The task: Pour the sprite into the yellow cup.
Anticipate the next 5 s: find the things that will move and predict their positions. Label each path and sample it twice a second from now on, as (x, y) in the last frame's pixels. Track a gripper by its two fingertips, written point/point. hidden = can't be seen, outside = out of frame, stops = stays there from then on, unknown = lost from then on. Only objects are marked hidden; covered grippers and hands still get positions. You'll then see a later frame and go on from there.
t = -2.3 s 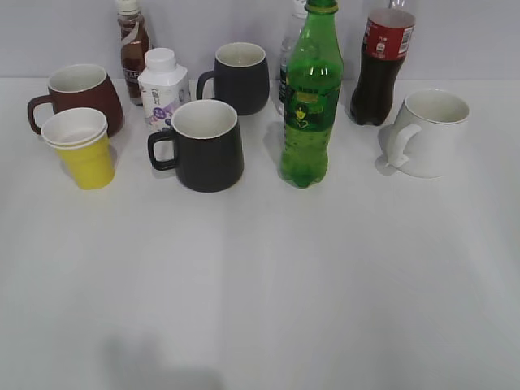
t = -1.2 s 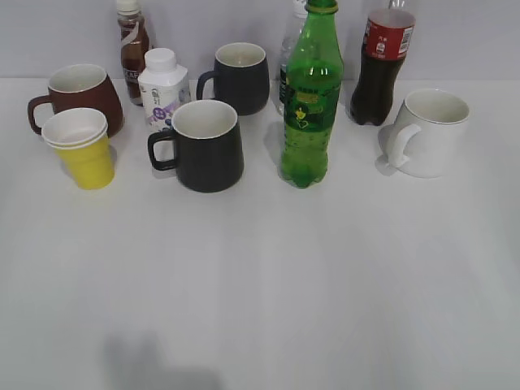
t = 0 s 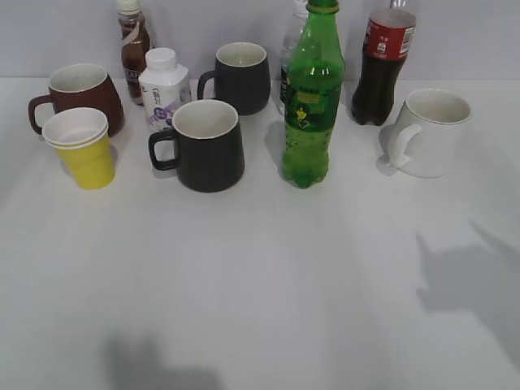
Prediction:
yellow paper cup: (80, 148) (80, 148) (81, 146) (85, 143) (88, 141) (91, 141) (106, 178) (122, 214) (145, 206) (180, 195) (200, 184)
green Sprite bottle: (312, 94) (312, 94) (312, 94) (312, 94) (312, 94) (312, 94) (312, 91) (312, 88) (309, 84) (294, 85) (288, 108)
robot's left gripper: outside outside/(21, 138) (24, 150)/(72, 154) (67, 150)/(110, 158) (87, 139)/(127, 147) (95, 138)/(119, 143) (80, 169)/(103, 176) (144, 209)/(159, 227) (167, 201)/(180, 221) (214, 190)/(226, 212) (220, 178)/(233, 199)
robot's right gripper: outside (472, 107)/outside (460, 105)/(516, 92) (461, 103)/(517, 90) (460, 106)/(516, 93) (386, 134)/(435, 115) (306, 131)/(344, 112) (277, 122)/(311, 105) (277, 119)/(301, 104) (286, 109)/(301, 76) (287, 125)/(290, 88)

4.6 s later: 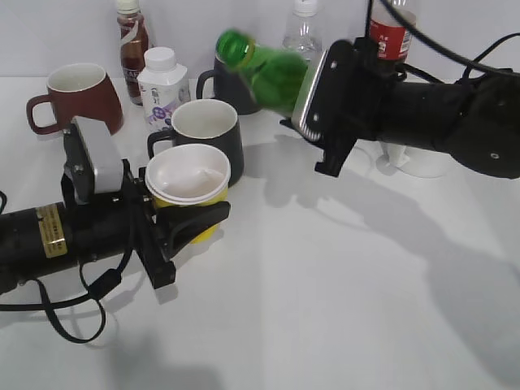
yellow paper cup: (188, 193) (202, 187) (210, 198) (214, 209) (215, 216) (216, 223) (217, 228) (218, 228) (215, 218) (210, 203) (205, 188)
green Sprite bottle: (291, 85) (288, 110) (288, 116) (287, 112) (285, 117) (284, 121) (284, 124) (284, 124) (284, 113) (285, 96) (286, 79)
robot's left gripper: (212, 188)/(225, 209) (224, 183)/(237, 204) (230, 194)/(242, 217) (236, 203)/(247, 227) (238, 204)/(247, 229) (237, 221)/(245, 247) (237, 224)/(245, 250) (237, 225)/(245, 251) (237, 225)/(245, 251) (239, 220)/(247, 246) (234, 187)/(245, 209)
robot's right gripper: (287, 117)/(298, 82) (288, 125)/(289, 88) (290, 122)/(288, 86) (294, 111)/(289, 74) (295, 110)/(288, 75) (295, 110)/(287, 76) (296, 110)/(287, 76) (296, 109)/(287, 76) (296, 109)/(286, 76) (296, 107)/(290, 72) (285, 110)/(293, 73)

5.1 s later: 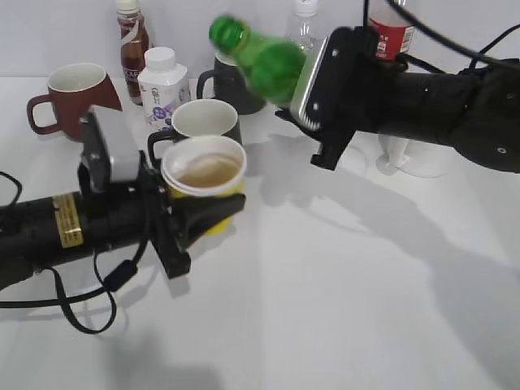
yellow paper cup: (204, 185) (126, 149) (71, 138) (90, 141) (102, 146) stops
green Sprite bottle: (286, 76) (316, 54) (320, 62) (319, 73) (318, 71) (316, 69) (314, 73) (311, 83) (317, 90) (328, 96) (328, 97)
robot's left gripper: (230, 182)/(242, 203) (150, 144)/(169, 155) (89, 134)/(110, 143) (103, 138)/(123, 145) (113, 144)/(136, 152) (108, 147)/(142, 159) (94, 158)/(131, 170) (84, 180)/(121, 192) (68, 167)/(108, 181) (50, 179)/(90, 185) outside/(1, 186)
robot's right gripper: (283, 109)/(295, 74) (292, 87)/(316, 63) (290, 90)/(317, 75) (290, 102)/(316, 89) (290, 100)/(316, 86) (288, 96)/(315, 82) (282, 110)/(307, 98) (278, 115)/(305, 102) (280, 122)/(312, 108) (288, 139)/(326, 123) (309, 167)/(350, 153)

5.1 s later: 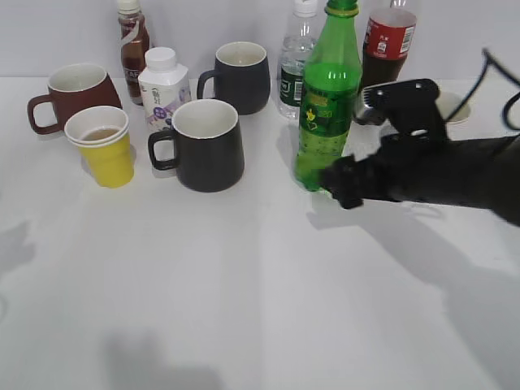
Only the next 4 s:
robot's right gripper: (323, 175)/(365, 162) (452, 246)/(494, 232) outside outside stops

